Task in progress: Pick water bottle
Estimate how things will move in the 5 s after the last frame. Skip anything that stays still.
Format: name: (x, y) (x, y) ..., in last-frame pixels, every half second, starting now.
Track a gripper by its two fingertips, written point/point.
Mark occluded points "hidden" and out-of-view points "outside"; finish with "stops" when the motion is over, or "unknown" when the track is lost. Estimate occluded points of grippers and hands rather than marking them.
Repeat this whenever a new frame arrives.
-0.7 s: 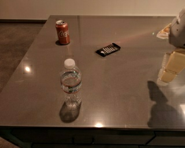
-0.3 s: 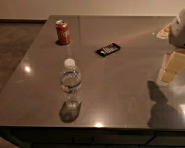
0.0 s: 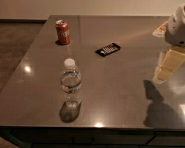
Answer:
clear plastic water bottle: (71, 84) (71, 84) (71, 84) (71, 84) (71, 84) (71, 84) (71, 84) (72, 80) (73, 77) (76, 69) (85, 51)
robot gripper: (153, 34)/(157, 82) (137, 36)/(143, 85) (121, 41)/(129, 92) (105, 46)/(109, 97) (93, 49)/(93, 100) (83, 51)/(80, 102) (74, 52)/(68, 103) (72, 54)/(66, 94) (70, 56)/(64, 84) (72, 51)/(66, 72) (82, 32)/(76, 54)

